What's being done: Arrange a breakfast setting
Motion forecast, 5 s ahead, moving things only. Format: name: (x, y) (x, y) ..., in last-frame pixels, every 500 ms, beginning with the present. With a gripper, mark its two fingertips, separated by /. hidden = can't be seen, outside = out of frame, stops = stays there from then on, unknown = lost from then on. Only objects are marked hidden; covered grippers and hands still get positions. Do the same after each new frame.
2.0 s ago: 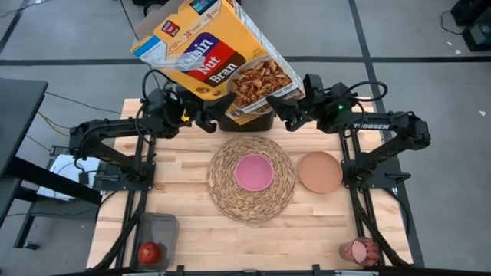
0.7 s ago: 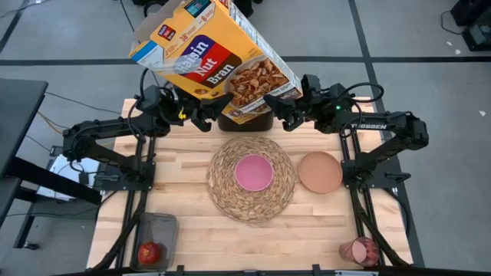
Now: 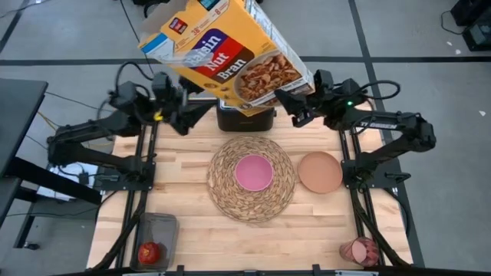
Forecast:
yellow cereal box: (228, 48) (279, 66) (312, 115) (325, 146) (319, 153) (308, 154) (304, 152) (303, 155) stops
robot's left gripper: (215, 82)/(212, 104) (191, 104)/(186, 126) (194, 107)/(188, 128) (202, 117)/(195, 137) (206, 121)/(200, 141) (206, 123)/(201, 143) (207, 124)/(202, 144) (212, 126)/(208, 146) stops
robot's right gripper: (278, 84)/(275, 69) (323, 99)/(318, 84) (354, 131)/(345, 117) (361, 155)/(351, 142) (352, 158)/(345, 146) (336, 157)/(332, 144) (333, 156)/(330, 143) stops

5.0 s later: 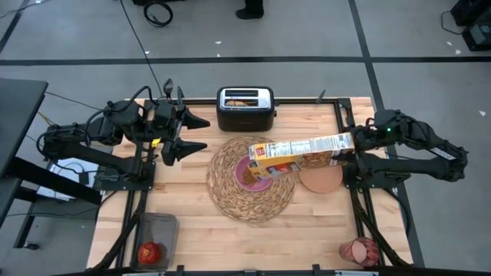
yellow cereal box: (300, 156) (302, 153) (302, 154) (302, 153) (302, 154) (303, 153) (308, 153) (313, 153) (316, 152) (318, 144) (327, 126)
robot's left gripper: (212, 125)/(207, 145) (212, 125)/(207, 145) (212, 125)/(207, 145) (212, 125)/(207, 145) (212, 125)/(207, 145) (211, 125)/(207, 145) (212, 125)/(207, 144) (211, 113)/(203, 135) (216, 107)/(205, 130) (186, 83)/(171, 111) (197, 81)/(190, 108)
robot's right gripper: (330, 157)/(326, 144) (331, 156)/(328, 142) (331, 156)/(328, 143) (331, 157)/(328, 143) (331, 156)/(328, 142) (331, 156)/(328, 142) (337, 155)/(334, 142) (343, 157)/(339, 144) (345, 156)/(340, 143) (349, 151)/(343, 138) (361, 140)/(353, 127)

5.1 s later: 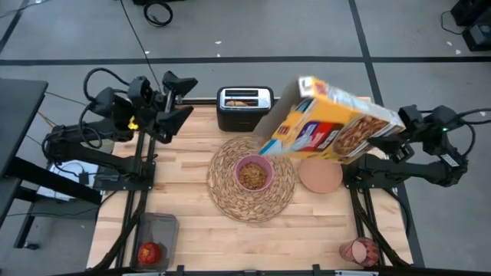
yellow cereal box: (328, 123) (368, 77) (425, 52) (431, 37) (409, 29) (374, 32) (333, 41) (294, 50) (277, 52) (273, 63) (267, 83)
robot's left gripper: (199, 81)/(193, 107) (227, 94)/(223, 116) (245, 91)/(241, 114) (251, 90)/(249, 112) (259, 68)/(261, 93) (265, 72)/(266, 97) (281, 81)/(283, 108) (281, 73)/(286, 98) (280, 73)/(284, 92) (267, 66)/(271, 84) (241, 102)/(242, 120)
robot's right gripper: (365, 136)/(357, 123) (395, 114)/(384, 100) (430, 92)/(417, 76) (441, 86)/(429, 66) (398, 80)/(387, 62) (376, 82)/(365, 66) (349, 87)/(339, 72) (329, 91)/(320, 77) (313, 96)/(305, 81) (307, 108)/(301, 85) (316, 116)/(313, 94)

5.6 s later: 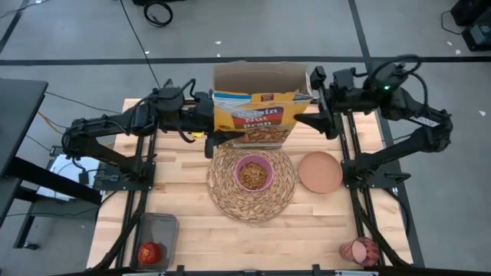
yellow cereal box: (260, 108) (259, 107) (259, 107) (257, 110) (255, 105) (253, 103) (251, 100) (280, 77) (305, 79) (313, 85) (317, 89)
robot's left gripper: (244, 116)/(243, 133) (248, 113)/(248, 131) (248, 108)/(248, 129) (247, 109)/(248, 123) (244, 102)/(245, 117) (243, 99)/(244, 114) (235, 88)/(238, 109) (183, 90)/(187, 110) (186, 101)/(189, 119) (194, 95)/(197, 113) (204, 97)/(207, 114)
robot's right gripper: (292, 115)/(286, 89) (271, 123)/(264, 102) (270, 119)/(267, 107) (268, 121)/(265, 110) (270, 131)/(266, 110) (270, 127)/(267, 110) (268, 121)/(266, 112) (289, 96)/(292, 87) (311, 89)/(317, 85) (312, 99)/(319, 97) (316, 96)/(323, 95)

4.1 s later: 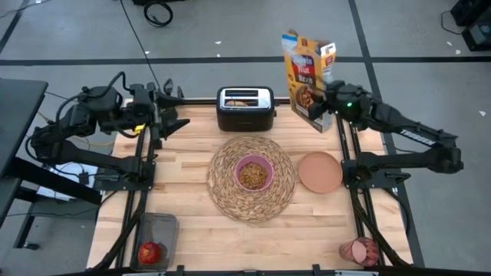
yellow cereal box: (309, 81) (314, 87) (318, 89) (318, 90) (319, 91) (321, 95) (321, 98) stops
robot's left gripper: (187, 101)/(190, 119) (196, 95)/(199, 113) (205, 97)/(208, 114) (205, 96)/(208, 112) (205, 97)/(209, 114) (205, 96)/(209, 113) (205, 96)/(209, 113) (205, 95)/(208, 113) (206, 100)/(208, 119) (208, 117)/(208, 137) (209, 143)/(207, 162)
robot's right gripper: (311, 94)/(317, 91) (313, 101)/(319, 98) (315, 99)/(322, 97) (313, 103)/(322, 100) (316, 114)/(329, 108) (325, 124)/(338, 118) (333, 138)/(345, 132) (337, 140)/(349, 134) (330, 134)/(335, 130) (303, 143)/(300, 137) (272, 194)/(271, 181)

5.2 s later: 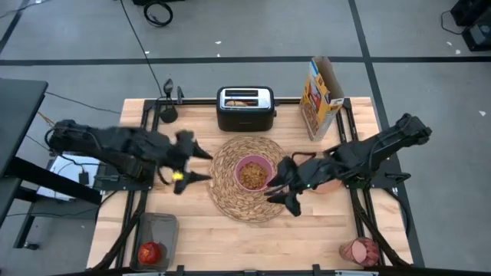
peach plate: (320, 172) (320, 172) (320, 172) (320, 172) (320, 172) (320, 172) (320, 172) (319, 171) (313, 175) (289, 181) (264, 191)
robot's left gripper: (214, 160)/(212, 178) (223, 194)/(223, 208) (222, 197)/(224, 210) (222, 197)/(223, 210) (222, 194)/(224, 207) (222, 179)/(223, 192) (223, 177)/(224, 189) (223, 177)/(224, 189) (225, 178)/(225, 191) (234, 154)/(233, 172) (244, 161)/(235, 183)
robot's right gripper: (266, 200)/(267, 187) (264, 204)/(265, 189) (278, 191)/(279, 178) (272, 189)/(271, 176) (276, 186)/(276, 173) (274, 191)/(273, 179) (301, 192)/(305, 183) (308, 190)/(309, 187) (314, 200)/(314, 200) (298, 198)/(298, 197) (284, 207)/(284, 207)

